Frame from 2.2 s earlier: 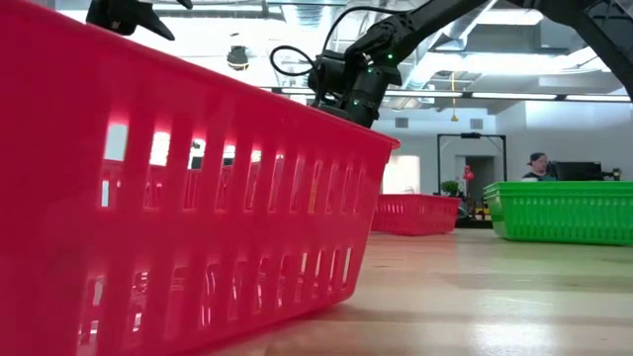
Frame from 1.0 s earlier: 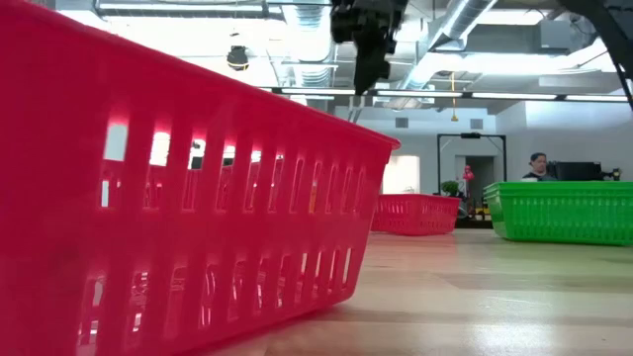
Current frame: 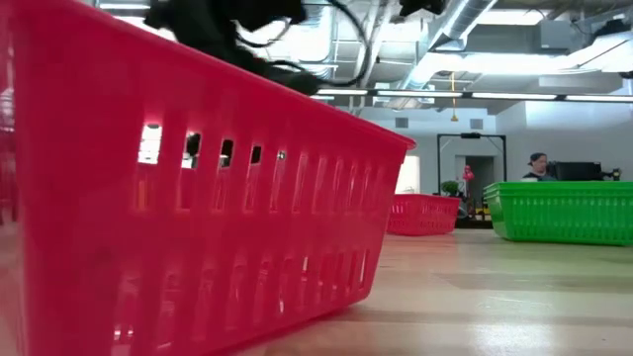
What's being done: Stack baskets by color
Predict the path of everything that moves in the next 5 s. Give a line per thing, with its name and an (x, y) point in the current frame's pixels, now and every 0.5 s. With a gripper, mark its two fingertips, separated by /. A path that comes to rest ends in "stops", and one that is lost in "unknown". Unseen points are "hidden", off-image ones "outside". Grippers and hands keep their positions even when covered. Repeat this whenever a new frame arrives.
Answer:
orange plastic basket: (173, 193) (186, 194) (199, 196) (213, 198) (221, 178) (273, 88) (343, 59) (327, 110) (319, 182) (319, 189) (318, 197)
robot's left gripper: (281, 194)/(281, 194) (282, 32)/(282, 32) outside outside outside outside outside outside outside stops
robot's right gripper: (401, 2)/(402, 14) (410, 5)/(409, 17) (355, 33)/(343, 51) (330, 132)/(296, 137) (327, 225)/(308, 222) (323, 84)/(323, 84) (388, 71)/(388, 72) (342, 116)/(342, 116) (328, 174)/(328, 174) (324, 173)/(325, 173) (320, 144)/(320, 144)

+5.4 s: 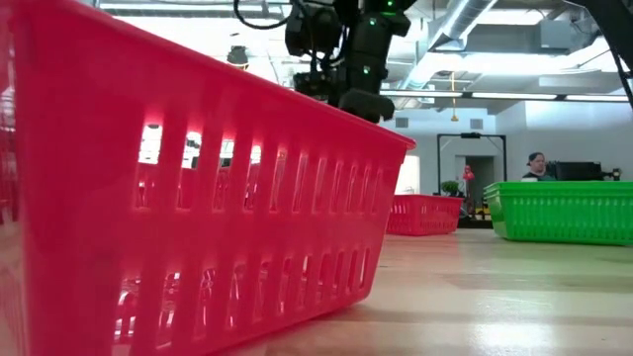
robot's right gripper: (337, 176)/(337, 176) (342, 180)/(340, 180) (341, 149)/(338, 150) (320, 74)/(325, 92) (242, 67)/(267, 110) (249, 152)/(283, 181) (246, 43)/(276, 92) (258, 22)/(289, 80) (263, 18)/(294, 77) outside/(317, 49) (453, 4)/(456, 43)

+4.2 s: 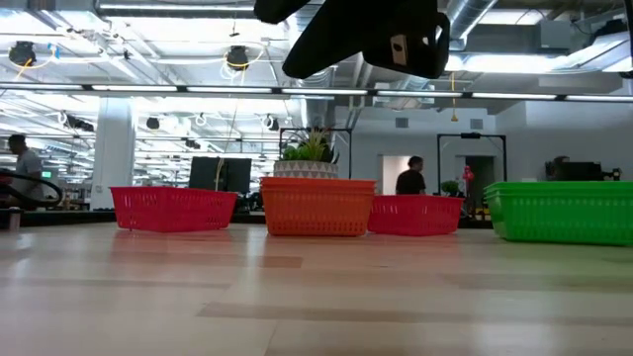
red plastic basket: hidden hidden hidden (524, 223) (524, 223) (524, 223) (509, 209) (392, 116) (398, 139) (412, 165) (419, 180)
robot's left gripper: outside outside (289, 202)/(289, 202) (247, 21)/(247, 21) outside outside outside outside outside outside outside
robot's right gripper: (267, 12)/(297, 71) outside/(341, 36) outside/(479, 25) (543, 53)/(562, 62) (582, 150)/(608, 151) (555, 204)/(581, 207) (549, 203)/(552, 203) (406, 79)/(406, 79) (442, 122)/(442, 122) (433, 161)/(433, 161) (448, 167)/(449, 168)

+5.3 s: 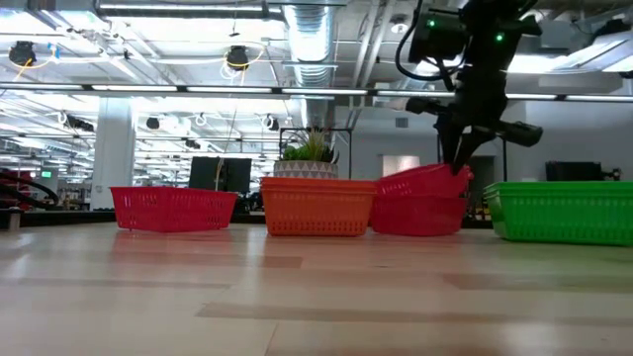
red plastic basket: (422, 185) (420, 202) (419, 210) stops
red plastic basket: (173, 209) (173, 209) (173, 209) (173, 209) (175, 209) (217, 212) (268, 214) (299, 216) stops
robot's left gripper: outside outside (154, 54)/(168, 42) (179, 156)/(193, 153) (168, 211)/(180, 213) (174, 213)/(185, 189) (337, 144)/(348, 87) outside outside outside outside
robot's right gripper: (445, 169)/(451, 171) (437, 166)/(456, 174) (401, 123)/(427, 135) (392, 101)/(419, 116) (392, 99)/(419, 114) (392, 90)/(419, 107) (397, 66)/(425, 90) (434, 45)/(462, 75) (321, 84)/(347, 114) (321, 138)/(341, 153) (341, 187)/(357, 193)

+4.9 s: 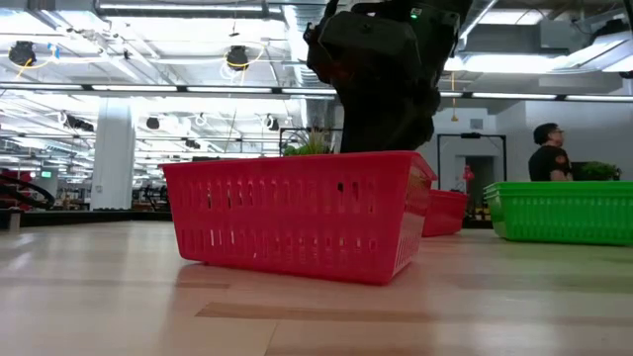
red plastic basket: (299, 216) (322, 217) (359, 166) (395, 115) (417, 96) (416, 123) (423, 129) (426, 163) (424, 180) (422, 196) (421, 206)
robot's right gripper: (338, 187)/(356, 194) (382, 221)/(384, 221) (379, 204)/(379, 204) (377, 90)/(377, 90) (452, 98)/(453, 99) (443, 123)/(444, 123) (439, 130)/(440, 130) (447, 166)/(448, 167) (447, 176)/(453, 178) (439, 175)/(454, 180) (431, 149)/(459, 160)

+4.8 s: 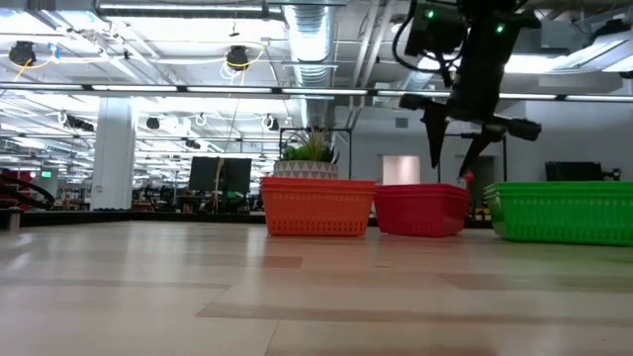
robot's left gripper: outside outside outside outside outside outside (135, 11)/outside (140, 63)/(111, 30) (148, 69)/(121, 45) stops
robot's right gripper: (433, 169)/(459, 178) (413, 86)/(435, 105) outside/(426, 4) outside outside outside outside/(522, 11) (536, 27)/(511, 55) (534, 57)/(510, 80) stops

